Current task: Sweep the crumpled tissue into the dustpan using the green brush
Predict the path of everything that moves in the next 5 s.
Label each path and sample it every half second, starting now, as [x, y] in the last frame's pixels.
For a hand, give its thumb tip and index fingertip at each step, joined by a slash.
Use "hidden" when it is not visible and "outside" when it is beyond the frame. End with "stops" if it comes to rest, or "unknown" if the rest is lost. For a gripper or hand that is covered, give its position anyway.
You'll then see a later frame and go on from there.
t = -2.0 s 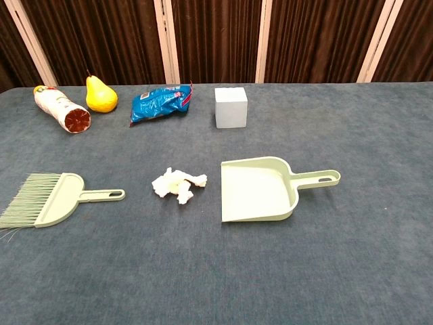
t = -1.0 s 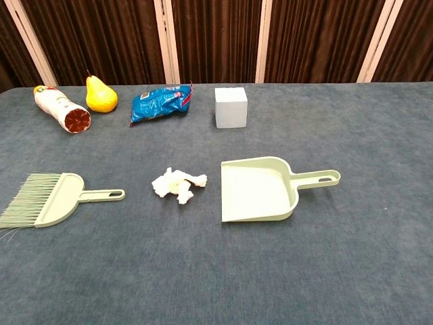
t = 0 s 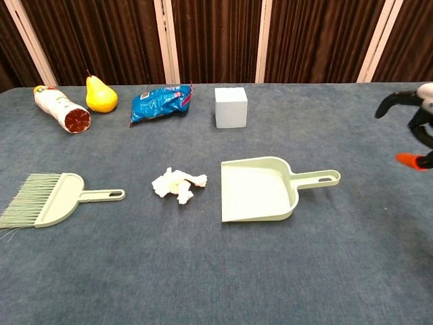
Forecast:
green dustpan: [265, 188] [265, 188] [265, 188] [265, 188] [265, 188] [272, 181] [282, 176] [288, 167] [291, 172] [287, 181] [283, 184]
left robot hand: outside outside outside outside outside outside outside [40, 132]/[49, 101] [71, 178]/[80, 153] [81, 185]/[90, 163] [89, 193]/[97, 172]
right robot hand: [397, 157]/[378, 116] [356, 171]/[341, 139] [337, 187]/[324, 159] [330, 191]/[319, 165] [328, 193]/[324, 176] [335, 179]/[330, 162] [346, 169]/[340, 152] [352, 159]/[346, 143] [356, 165]/[349, 148] [350, 172]/[343, 156] [346, 174]/[338, 158]

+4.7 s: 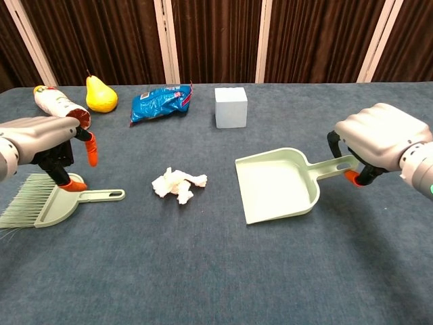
green hand brush: [54, 200] [54, 200] [54, 200] [64, 194] [110, 179] [177, 163] [222, 145] [228, 115] [183, 112] [188, 123] [233, 141]
green dustpan: [283, 183] [283, 184] [283, 185] [283, 185] [284, 183] [287, 178] [289, 173] [291, 174] [289, 171] [290, 166] [297, 156]
crumpled white tissue: [177, 184] [177, 184] [177, 184] [177, 184] [178, 184] [187, 184] [224, 182] [245, 170] [243, 170] [240, 172] [244, 174]
left robot hand: [85, 187]/[93, 165] [93, 197]/[100, 178] [98, 205]/[103, 188] [107, 197]/[110, 183] [145, 174]/[146, 158] [205, 150]/[204, 132] [246, 125]/[243, 108] [247, 87]/[242, 69] [198, 88]/[195, 71] [205, 103]/[202, 85] [255, 125]/[252, 108]
right robot hand: [346, 173]/[338, 158] [346, 175]/[337, 159] [346, 176]/[337, 160] [347, 174]/[338, 159] [347, 169]/[338, 154] [351, 162]/[341, 146] [352, 158]/[344, 142] [355, 157]/[345, 142] [352, 155]/[343, 139] [351, 147]/[342, 132] [359, 140]/[350, 125]

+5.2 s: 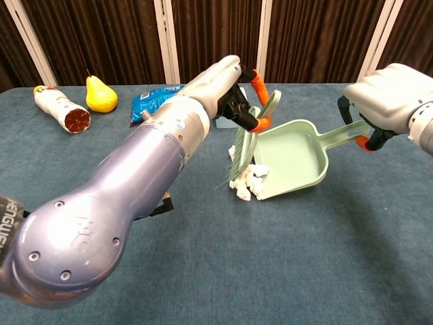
green hand brush: [250, 137] [258, 112] [221, 108] [205, 122] [221, 144] [250, 138] [273, 121] [243, 117] [237, 126] [266, 132] [281, 123]
green dustpan: [296, 156] [288, 169] [278, 178] [277, 180] [286, 173] [286, 171] [290, 169] [291, 169] [292, 169] [295, 168] [300, 166]
crumpled white tissue: [248, 175] [245, 177] [234, 178] [232, 178] [239, 179] [249, 177] [262, 176] [261, 178] [260, 179] [271, 177] [288, 173]
left robot hand: [270, 121]/[267, 104] [277, 88]/[271, 70] [234, 85]/[231, 66] [217, 103]/[215, 84] [237, 131]/[235, 113] [269, 122]/[266, 103] [288, 97]/[281, 79] [255, 95]/[250, 76] [249, 108]/[244, 89] [282, 114]/[277, 96] [298, 104]/[291, 85]
right robot hand: [358, 139]/[349, 124] [353, 156]/[344, 140] [342, 164]/[333, 147] [341, 167]/[332, 151] [348, 154]/[339, 139] [349, 155]/[340, 140] [353, 152]/[343, 137] [354, 154]/[345, 138] [355, 156]/[347, 140] [358, 155]/[350, 139] [363, 152]/[355, 137]

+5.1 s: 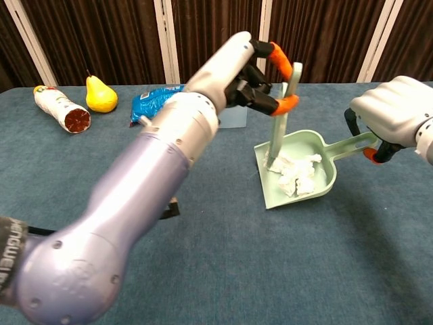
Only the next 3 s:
green hand brush: [281, 118] [243, 82] [197, 49] [124, 68] [107, 137] [101, 148] [101, 148]
green dustpan: [302, 166] [297, 170] [298, 177] stops
left robot hand: [297, 100]/[290, 80] [255, 60]/[250, 40] [200, 24]/[196, 5] [107, 55]/[121, 24] [42, 111]/[81, 50] [30, 117]/[69, 36] outside
right robot hand: [365, 151]/[357, 136] [361, 152]/[349, 136] [369, 149]/[337, 107] [390, 143]/[353, 95] [407, 139]/[369, 88] [423, 132]/[387, 77] outside

